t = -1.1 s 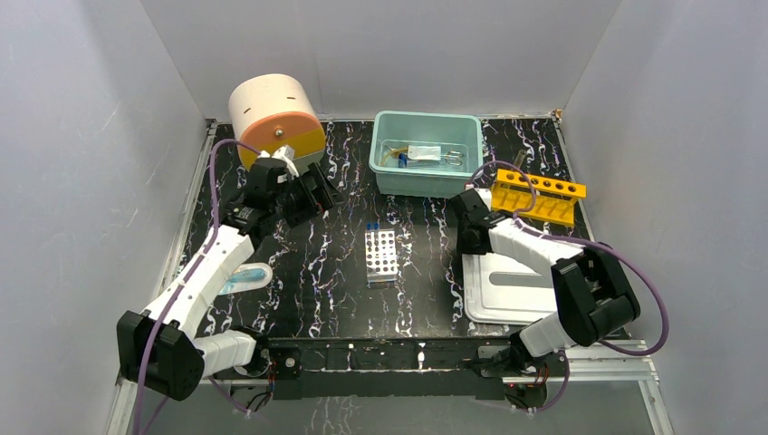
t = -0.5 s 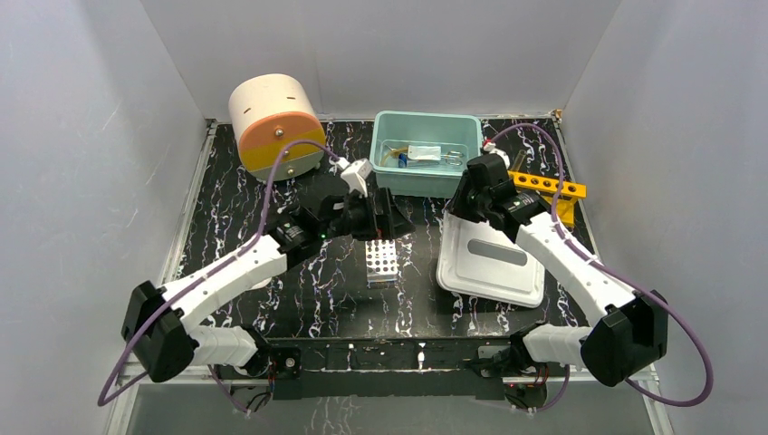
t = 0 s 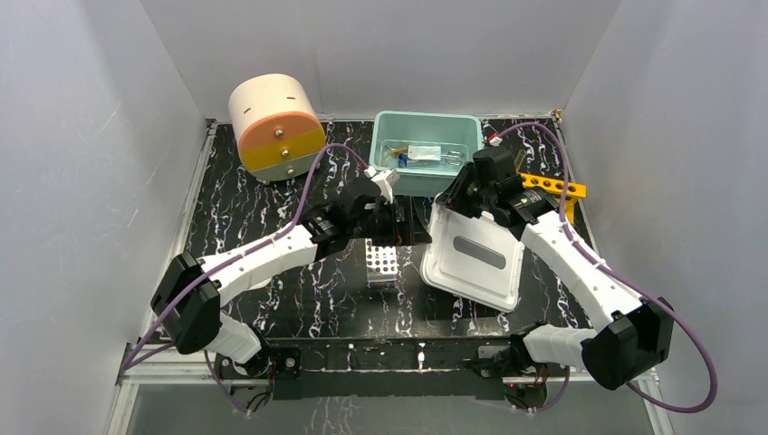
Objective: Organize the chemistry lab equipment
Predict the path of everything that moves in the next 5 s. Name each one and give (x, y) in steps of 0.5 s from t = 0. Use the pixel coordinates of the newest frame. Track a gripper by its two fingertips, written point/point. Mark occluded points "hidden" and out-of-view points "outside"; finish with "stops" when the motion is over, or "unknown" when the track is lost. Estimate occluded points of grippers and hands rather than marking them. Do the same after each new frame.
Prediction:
white plastic bin lid: (474, 255) (463, 250) (457, 244) (424, 195) (401, 150) (395, 127) (405, 127) (409, 131) (409, 135) stops
robot's left gripper: (407, 241)/(431, 240) (421, 242)/(437, 241) (431, 236)/(434, 236) (395, 192)/(398, 191) (361, 143)/(363, 142) (367, 130)/(368, 127) (376, 126)/(377, 124) (373, 144)/(377, 137) (363, 152)/(370, 143) stops
robot's right gripper: (440, 199)/(445, 202) (434, 193)/(438, 196) (430, 185)/(444, 193) (446, 156)/(469, 163) (445, 135)/(466, 145) (453, 135)/(473, 143) (463, 144)/(482, 147) (457, 141)/(477, 143) (456, 138)/(468, 139) (460, 137)/(466, 138) (464, 135)/(470, 135)

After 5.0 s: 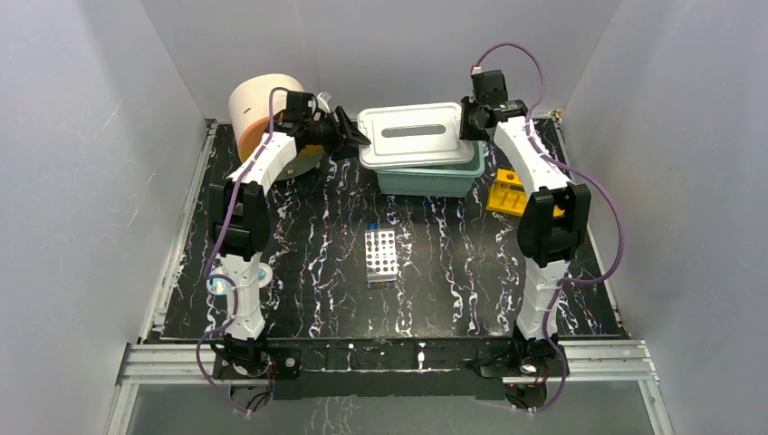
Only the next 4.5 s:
robot's left gripper: (361, 153)/(370, 143) (362, 154)/(371, 144) (363, 156)/(372, 145) (364, 158)/(374, 148) (366, 167)/(377, 158) (365, 166)/(376, 156) (354, 155)/(372, 144) (304, 155)/(337, 144) (237, 204)/(276, 189) (203, 202)/(248, 187)
robot's right gripper: (463, 136)/(470, 137) (474, 137)/(481, 137) (478, 144)/(483, 145) (476, 149)/(482, 149) (475, 155)/(483, 155) (476, 155)/(482, 155) (472, 139)/(483, 140) (482, 152)/(505, 153) (508, 183)/(548, 186) (528, 182)/(571, 189)

